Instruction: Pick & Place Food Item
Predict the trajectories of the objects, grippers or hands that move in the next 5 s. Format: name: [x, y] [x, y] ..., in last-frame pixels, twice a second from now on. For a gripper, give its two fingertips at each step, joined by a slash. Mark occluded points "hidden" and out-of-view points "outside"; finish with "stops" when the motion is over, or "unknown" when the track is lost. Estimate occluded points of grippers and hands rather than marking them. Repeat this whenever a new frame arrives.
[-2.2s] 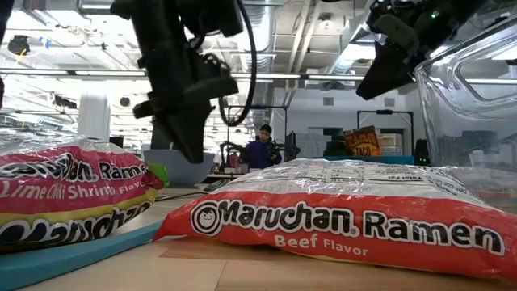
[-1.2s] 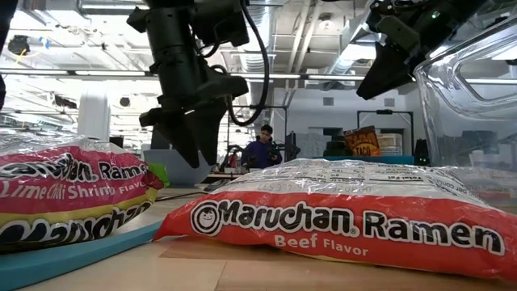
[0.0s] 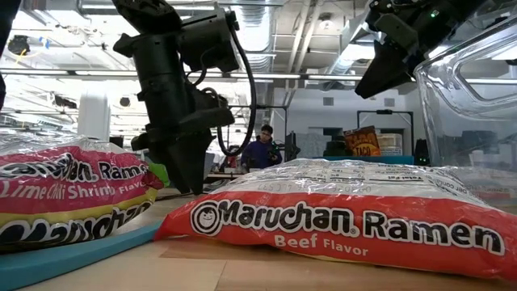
dark metal spoon: [191, 193] [191, 193] [190, 193] [188, 192] [187, 192] [187, 192] [187, 192] [187, 191] [185, 137] [126, 48] [30, 8]
robot's left gripper: [187, 196]/[198, 196] [182, 197]/[189, 198] [179, 197]/[186, 198] [174, 197]/[181, 199] [175, 197]/[182, 199] [179, 198]/[181, 198] [180, 198]/[180, 198] [181, 193]/[182, 193] [186, 139]/[186, 139] [153, 47]/[153, 46] outside

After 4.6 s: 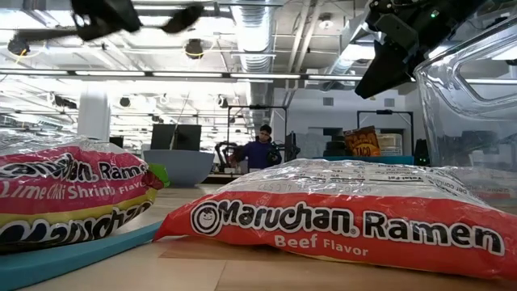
dark metal spoon: [111, 28] [10, 3] [10, 57] [6, 80] [2, 95] hidden hidden hidden hidden hidden hidden
robot's left gripper: [137, 28]/[137, 28] outside outside outside outside outside outside outside outside outside outside

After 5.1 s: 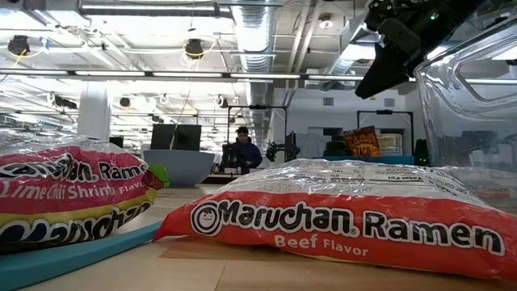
robot's left gripper: outside [175, 5]/[178, 2] [233, 13]/[236, 9] [280, 63]/[282, 60] [303, 93]/[305, 91] [316, 104]/[319, 102] [314, 112]/[317, 110] [303, 172]/[305, 171] [292, 181]/[296, 181] [283, 192]/[287, 193] [293, 182]/[299, 181]

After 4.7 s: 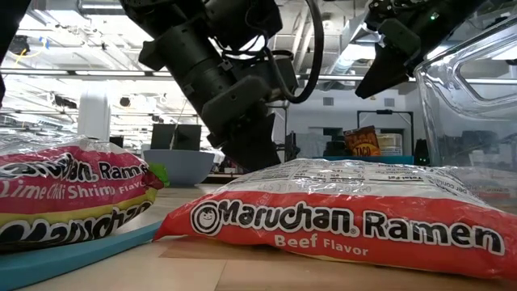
robot's left gripper: [284, 192]/[288, 193] [292, 172]/[297, 171] [286, 197]/[291, 198] [287, 196]/[291, 198] [282, 200]/[285, 201] [283, 198]/[286, 199] [285, 198]/[285, 198] [285, 198]/[285, 198] [285, 198]/[285, 198] [283, 198]/[283, 198] [292, 146]/[292, 145]

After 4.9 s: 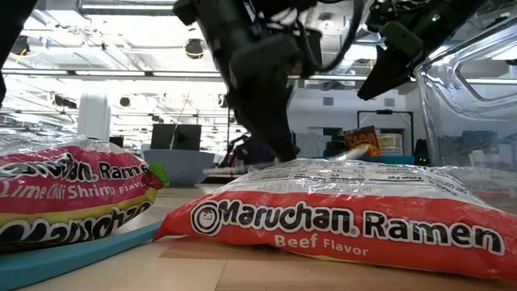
silver metal spoon: [291, 162] [218, 118] [145, 74] [82, 42] [53, 61] [25, 79] [7, 91] [5, 91] hidden hidden hidden
robot's left gripper: [290, 162]/[290, 162] [269, 73]/[269, 72] [165, 27]/[164, 25] [61, 29]/[61, 28] outside outside outside outside outside outside outside

